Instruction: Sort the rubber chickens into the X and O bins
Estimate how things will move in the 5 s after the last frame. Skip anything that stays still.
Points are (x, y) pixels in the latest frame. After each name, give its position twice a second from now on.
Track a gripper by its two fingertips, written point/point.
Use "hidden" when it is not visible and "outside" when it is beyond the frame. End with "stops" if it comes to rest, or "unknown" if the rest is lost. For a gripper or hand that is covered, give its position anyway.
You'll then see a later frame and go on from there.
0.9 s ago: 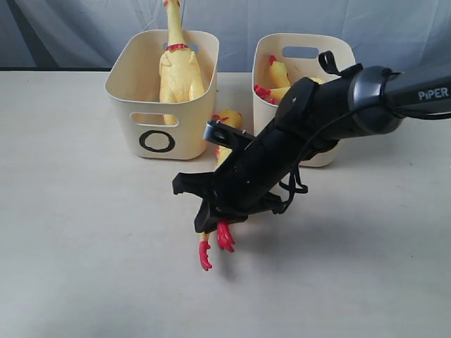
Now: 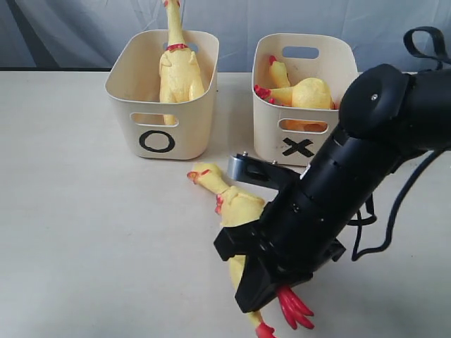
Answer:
yellow rubber chicken: (241, 229) (235, 229) (215, 166) (192, 87) (174, 22) (181, 11) (190, 25) (193, 60) (183, 66) (187, 65) (186, 65)
yellow rubber chicken: (180, 74) (180, 74) (180, 74) (180, 74) (180, 74) (180, 74) (180, 74) (179, 76) (174, 79) (173, 83) (172, 83)
cream bin marked O: (163, 97) (163, 97) (163, 97) (163, 97) (163, 97) (163, 97) (164, 97) (163, 97) (159, 100) (161, 110) (161, 110)
robot's right gripper: (236, 304)/(242, 304) (241, 324)/(246, 322) (202, 301)/(207, 299) (138, 208)/(144, 208) (122, 5)/(128, 8) outside (149, 35)/(153, 36) (156, 72)/(160, 72) (142, 89)/(146, 90) (147, 96)/(164, 97) (134, 88)/(166, 91)

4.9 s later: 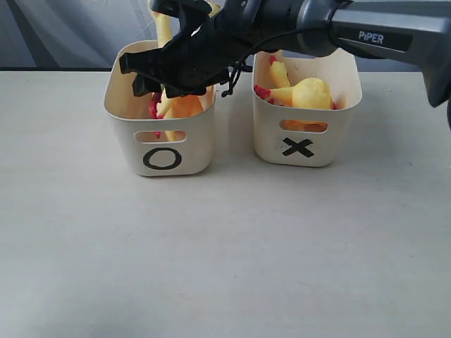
robot's right gripper: (135, 89)/(167, 91) (152, 90)/(187, 89) (229, 81)/(268, 65) (376, 88)/(418, 39) outside outside outside outside stops

